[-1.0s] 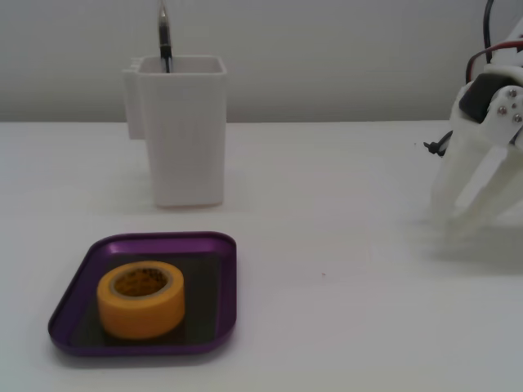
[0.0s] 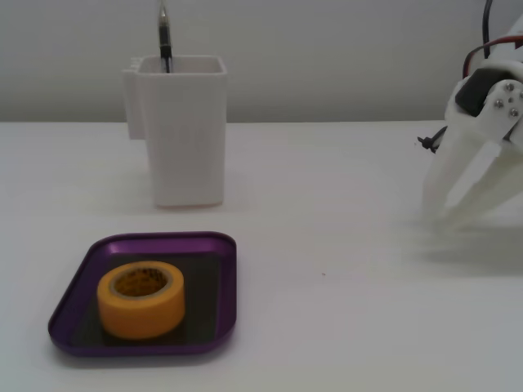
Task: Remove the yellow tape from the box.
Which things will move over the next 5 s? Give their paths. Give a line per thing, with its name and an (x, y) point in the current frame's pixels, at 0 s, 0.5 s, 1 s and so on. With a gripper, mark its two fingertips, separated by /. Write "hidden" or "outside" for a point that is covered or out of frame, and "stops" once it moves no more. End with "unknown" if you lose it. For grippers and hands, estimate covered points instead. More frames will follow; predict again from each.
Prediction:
yellow tape roll: (141, 300) (141, 300) (141, 300) (141, 300) (141, 300) (140, 274) (167, 182) (238, 131) (303, 209) (327, 240) (327, 240)
white robot gripper: (428, 222)/(440, 231) (391, 153)/(408, 163) (310, 156)/(348, 160) (201, 222)/(253, 221) (168, 276)/(221, 273) (155, 271)/(199, 274) (182, 176)/(213, 191) (248, 125)/(279, 142) (313, 204)/(341, 212) (330, 161)/(373, 179) (354, 104)/(400, 139)

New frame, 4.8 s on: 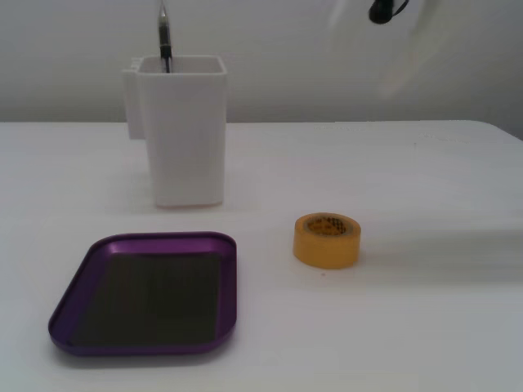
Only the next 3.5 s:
white robot gripper: (335, 49)/(386, 92) (382, 187)/(422, 209) (391, 194)/(415, 211) (398, 199)/(410, 213) stops

